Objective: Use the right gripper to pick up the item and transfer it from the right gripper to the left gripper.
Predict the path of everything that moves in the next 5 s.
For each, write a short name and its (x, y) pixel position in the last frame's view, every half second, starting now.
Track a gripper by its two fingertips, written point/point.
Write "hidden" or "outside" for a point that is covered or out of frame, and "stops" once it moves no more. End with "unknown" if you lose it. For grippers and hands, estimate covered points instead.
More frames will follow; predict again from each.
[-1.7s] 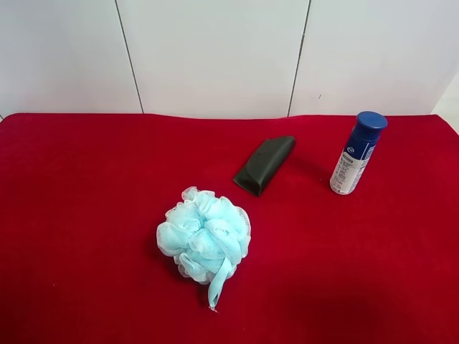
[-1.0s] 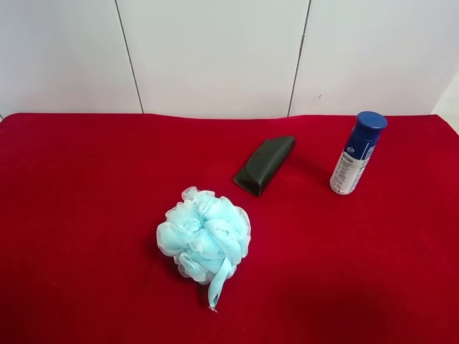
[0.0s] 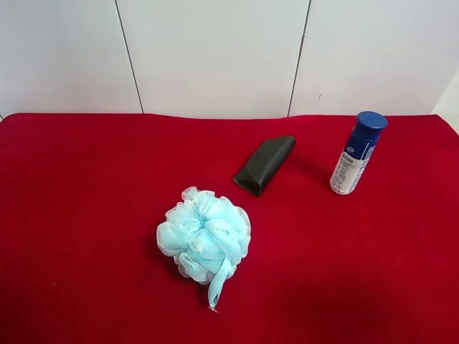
blue and white bottle: (358, 153) (358, 153) (358, 153) (358, 153) (358, 153) (358, 153) (358, 153) (359, 149) (361, 139) (364, 130) (347, 127)
right gripper: outside outside (452, 93)/(458, 97) (389, 103)/(442, 103) (349, 122)/(414, 119) (336, 137)/(395, 134) (336, 142)/(389, 138) (343, 137)/(389, 134) (349, 124)/(390, 124) (356, 112)/(392, 115) (341, 106)/(375, 110)

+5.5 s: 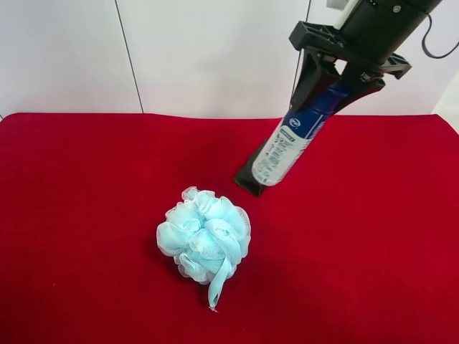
blue and white bottle: (299, 133) (272, 128) (245, 115) (222, 104) (175, 120) (134, 129) (116, 120) (110, 118) (108, 117) stops
left gripper: outside outside outside (24, 232)/(2, 159) (80, 194)/(52, 116) (93, 200)/(66, 121) (112, 201)/(86, 123) (118, 192)/(94, 123) (116, 183)/(95, 126) (114, 177)/(93, 127) (112, 178)/(92, 130)
right gripper: (295, 109)/(329, 113) (272, 98)/(305, 108) (251, 81)/(283, 96) (232, 64)/(263, 86) (181, 79)/(219, 95) (138, 87)/(183, 101) (121, 76)/(165, 97) (115, 71)/(161, 95) (113, 70)/(159, 95) (109, 68)/(156, 94) (113, 78)/(174, 100)

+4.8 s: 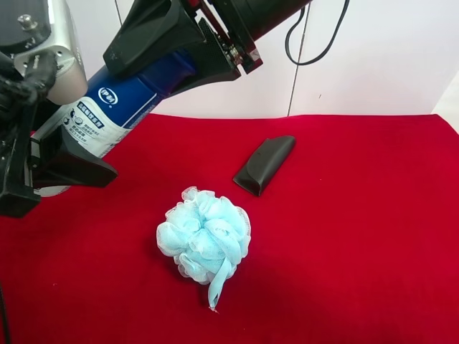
blue and white bottle: (105, 118) (104, 118) (104, 118) (104, 118) (104, 118) (104, 118) (104, 118) (104, 118) (104, 118) (108, 123) (115, 132)
left gripper: (114, 176)/(94, 128) (110, 180)/(91, 132) (110, 181)/(90, 132) (110, 181)/(90, 132) (110, 181)/(90, 132) (110, 181)/(90, 132) (110, 181)/(90, 132) (110, 181)/(90, 132) (110, 181)/(90, 132) (115, 182)/(92, 139) (123, 184)/(94, 150)
right gripper: (109, 69)/(157, 95) (118, 89)/(193, 106) (123, 112)/(198, 125) (163, 142)/(247, 109) (243, 194)/(316, 133) (384, 277)/(415, 215) outside outside outside outside outside

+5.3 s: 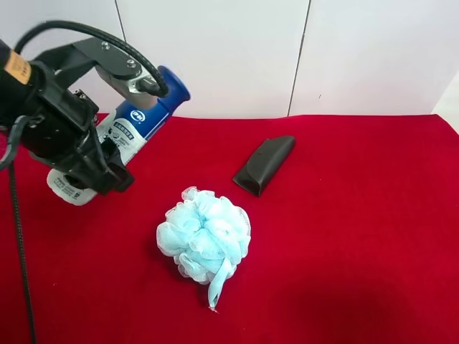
blue and white bottle: (119, 137) (89, 147) (59, 157) (72, 181) (80, 178) (84, 186) (87, 192) stops
left gripper: (128, 186)/(95, 158) (103, 185)/(71, 164) (77, 185)/(46, 171) (89, 205)/(60, 193) (99, 202)/(69, 191) (107, 197)/(67, 194) (112, 192)/(65, 195) (101, 179)/(50, 179) (81, 158)/(24, 157) outside outside

